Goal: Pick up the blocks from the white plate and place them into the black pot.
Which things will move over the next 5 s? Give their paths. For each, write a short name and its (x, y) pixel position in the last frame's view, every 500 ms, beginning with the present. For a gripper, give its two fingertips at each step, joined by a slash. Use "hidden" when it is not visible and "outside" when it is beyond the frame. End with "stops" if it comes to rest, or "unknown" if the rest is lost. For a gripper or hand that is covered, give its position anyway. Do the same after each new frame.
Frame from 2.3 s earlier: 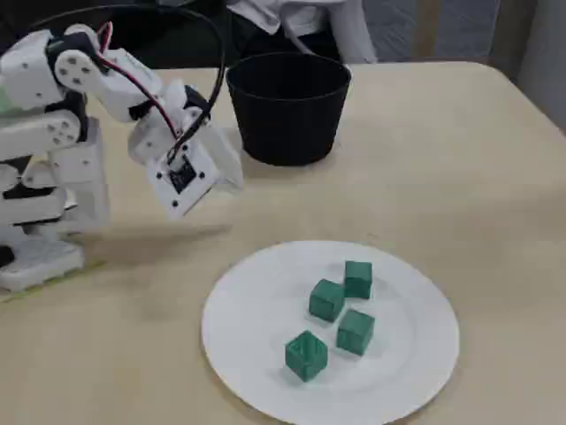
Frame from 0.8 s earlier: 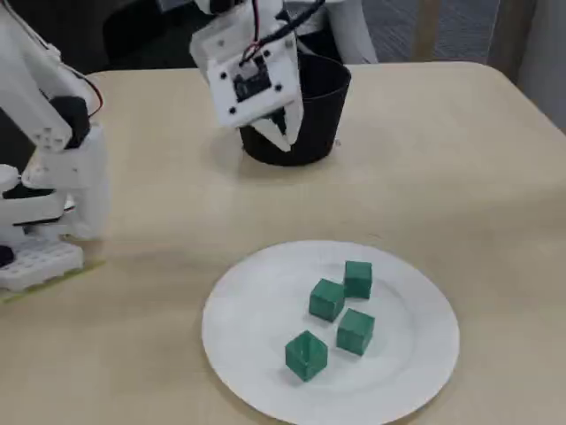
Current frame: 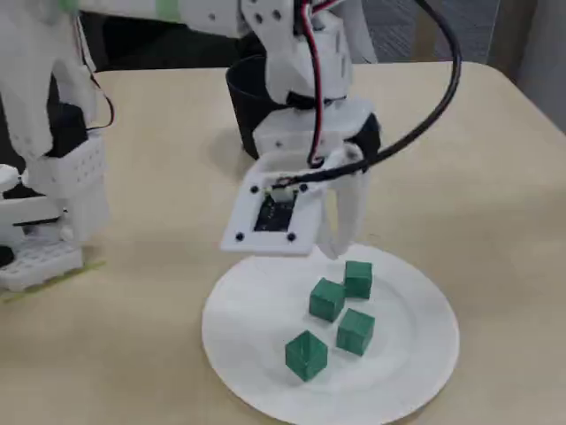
green cube: (356, 332) (356, 332) (356, 332) (356, 332) (356, 330) (368, 271) (378, 33) (288, 37) (263, 46) hidden hidden
gripper: (336, 257)/(336, 257) (316, 281)/(316, 281) (305, 296)/(344, 309) (300, 313)/(365, 340) (329, 331)/(364, 343) (371, 300)/(394, 303) (373, 50)/(390, 38) (260, 41)/(273, 31) (259, 66)/(270, 56) (277, 62)/(306, 36) (313, 79)/(313, 79)

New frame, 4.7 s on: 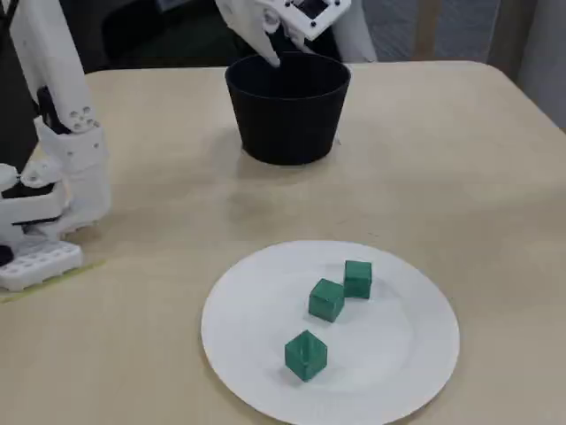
green cube: (306, 356) (306, 356) (306, 356) (306, 356) (306, 356) (306, 356) (317, 357) (417, 167) (335, 60) (280, 15) (288, 52)
gripper: (282, 66)/(299, 52) (323, 123)/(323, 123) (289, 240)/(289, 240) (271, 308)/(271, 308) (286, 333)/(330, 364) (288, 345)/(328, 374) (311, 360)/(328, 371) (418, 188)/(441, 179) (309, 23)/(324, 12) (271, 30)/(281, 19) (284, 74)/(294, 64)

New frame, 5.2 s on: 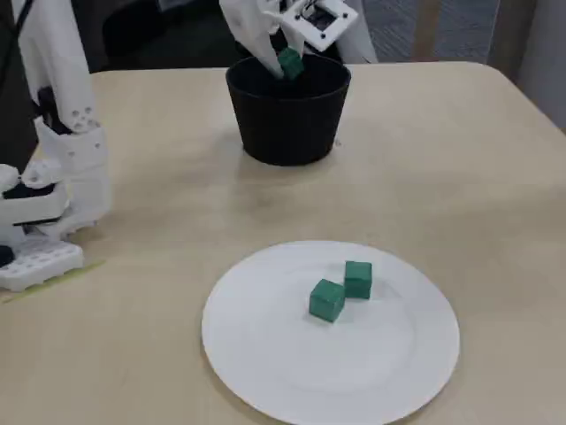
green cube: (358, 280) (358, 280) (358, 280) (358, 280) (358, 280) (358, 280) (358, 280) (358, 280) (358, 280) (357, 278) (351, 269)
gripper: (285, 75)/(295, 65) (283, 79)/(297, 67) (332, 92)/(332, 92) (346, 193)/(346, 193) (338, 239)/(338, 239) (309, 255)/(350, 255) (330, 272)/(358, 272) (339, 278)/(339, 278) (349, 232)/(349, 232) (326, 268)/(378, 268) (338, 284)/(357, 284)

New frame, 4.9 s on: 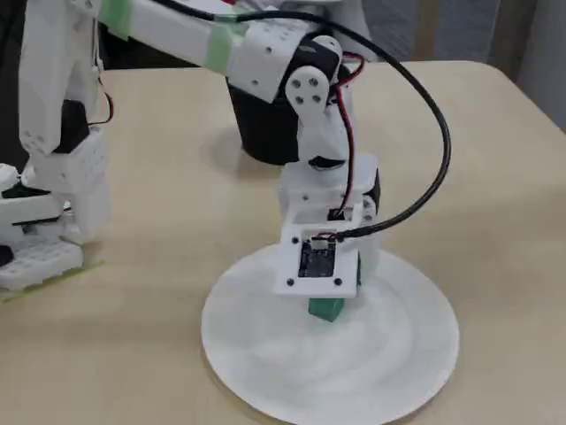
green cube: (350, 269) (354, 267) (354, 267) (361, 254) (369, 172) (321, 57) (297, 61) hidden hidden hidden hidden
gripper: (337, 284)/(358, 284) (331, 276)/(383, 277) (325, 259)/(378, 263) (340, 268)/(360, 270) (401, 161)/(421, 152) (296, 50)/(310, 40) (284, 78)/(296, 68) (292, 81)/(317, 59) (327, 61)/(327, 61) (351, 160)/(351, 160) (297, 224)/(297, 224)

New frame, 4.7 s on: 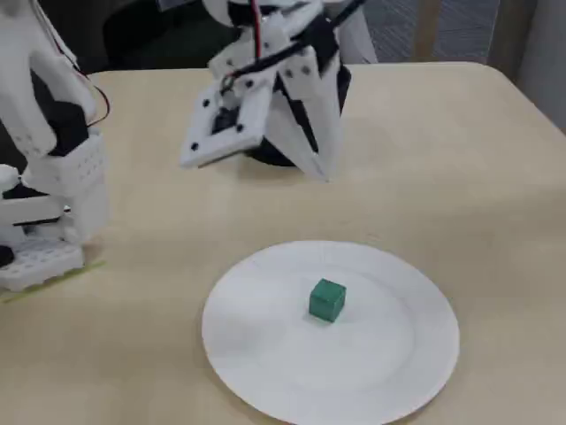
green cube: (327, 300) (327, 300) (327, 300) (333, 293) (359, 259) (357, 138) hidden (277, 58) hidden hidden hidden
gripper: (328, 181)/(328, 181) (291, 252)/(291, 252) (298, 273)/(350, 278) (293, 297)/(349, 308) (319, 302)/(339, 304) (376, 145)/(394, 135) (296, 41)/(308, 30) (267, 59)/(279, 49) (284, 74)/(299, 58) (293, 78)/(295, 76) (270, 112)/(270, 112)

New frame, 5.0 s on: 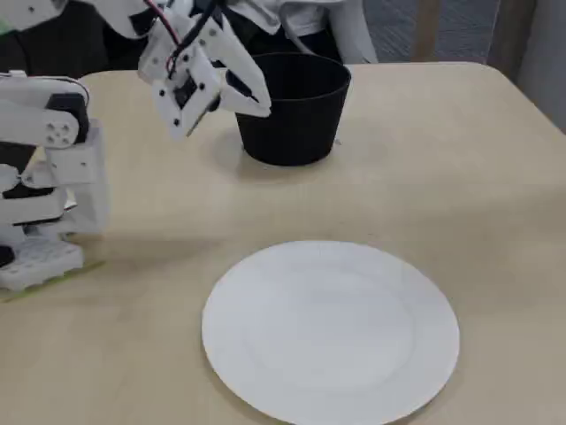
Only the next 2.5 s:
gripper: (270, 112)/(270, 112) (238, 189)/(238, 189) (232, 200)/(232, 200) stops

